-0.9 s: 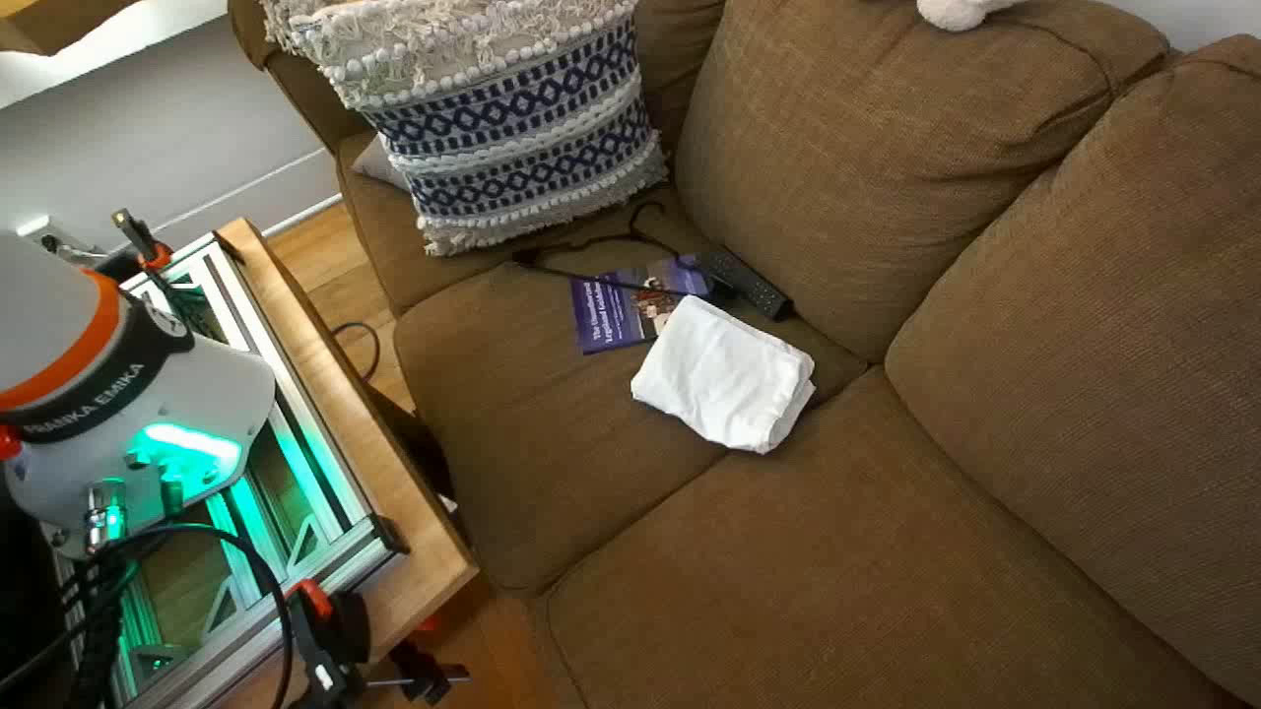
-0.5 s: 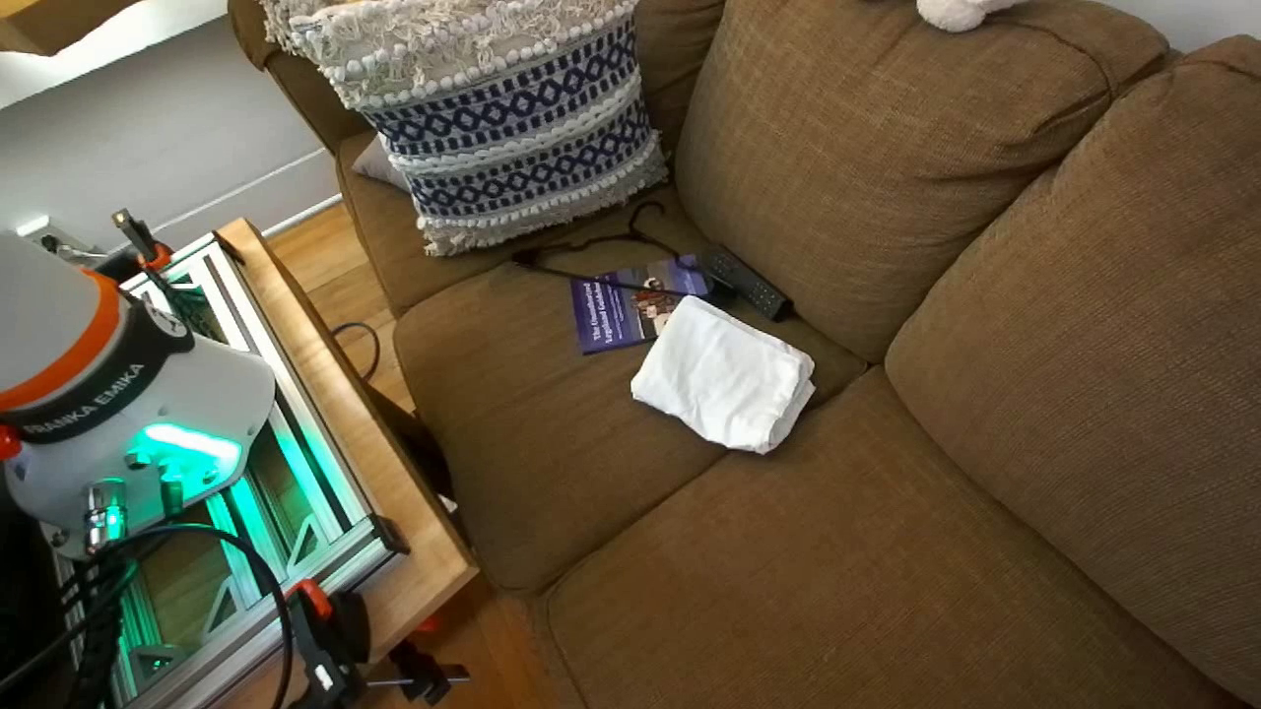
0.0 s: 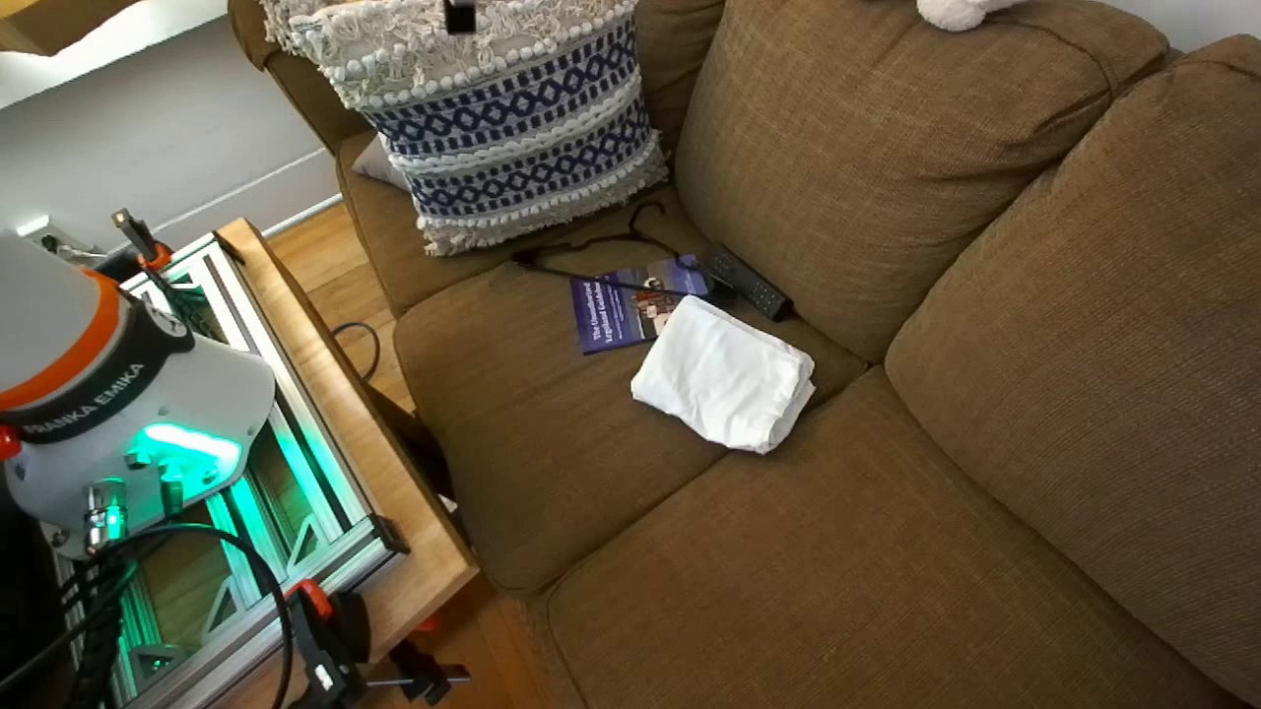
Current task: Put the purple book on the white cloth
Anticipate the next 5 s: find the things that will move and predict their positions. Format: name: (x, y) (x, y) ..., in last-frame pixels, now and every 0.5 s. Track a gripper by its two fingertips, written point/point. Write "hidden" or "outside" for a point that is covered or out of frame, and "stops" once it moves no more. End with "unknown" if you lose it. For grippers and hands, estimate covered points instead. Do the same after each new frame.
purple book: (640, 301) (640, 301) (640, 301) (640, 301) (640, 301) (640, 301) hidden hidden hidden hidden (617, 232)
gripper: (465, 37)/outside (555, 230)/(544, 182) (568, 224)/(559, 175) (578, 277)/(576, 227) (595, 365)/(601, 320) (588, 356)/(591, 308) (603, 375)/(603, 325) (610, 356)/(606, 306) (606, 348)/(602, 313) (607, 304)/(606, 296) (574, 264)/(571, 257)

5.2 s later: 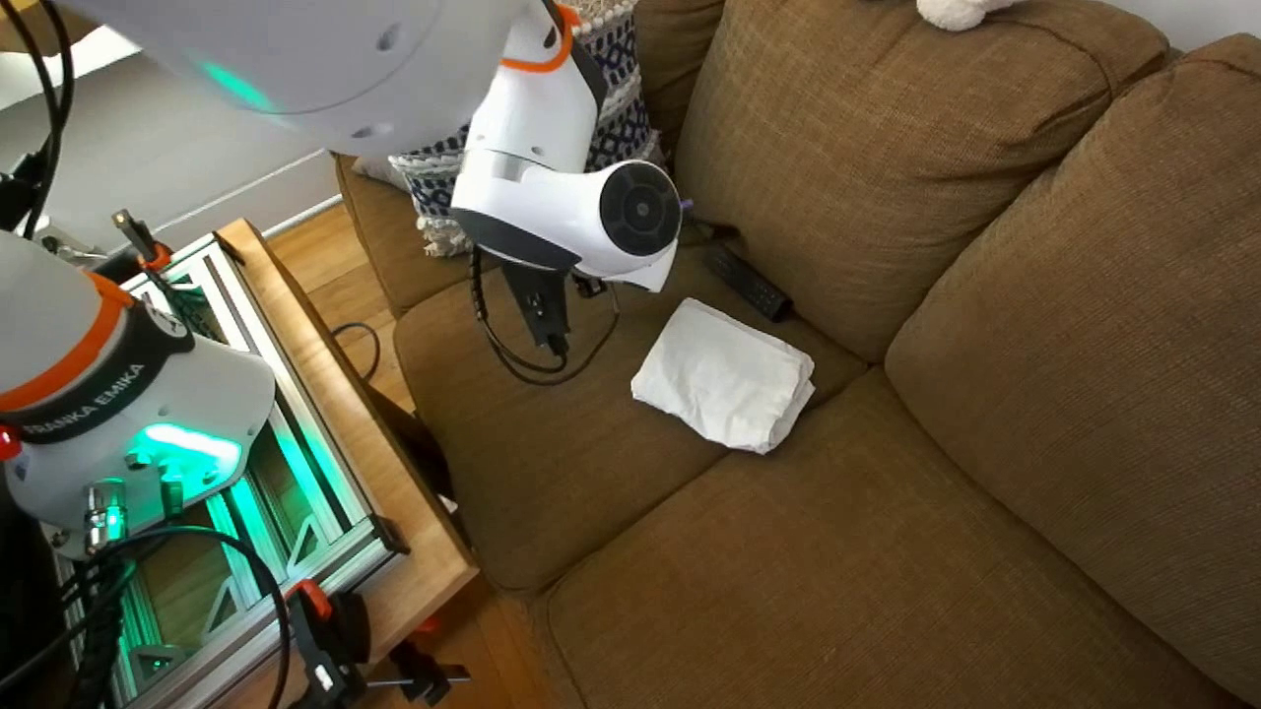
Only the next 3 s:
purple book: (617, 232) (654, 256) (691, 279) (727, 301) (751, 301) (744, 350) (739, 370)
gripper: (567, 261)/(563, 253) (605, 260)/(603, 251) (626, 276)/(626, 267) (664, 283)/(666, 275) (696, 278)/(698, 270) (695, 327)/(698, 320) (667, 381)/(676, 360)

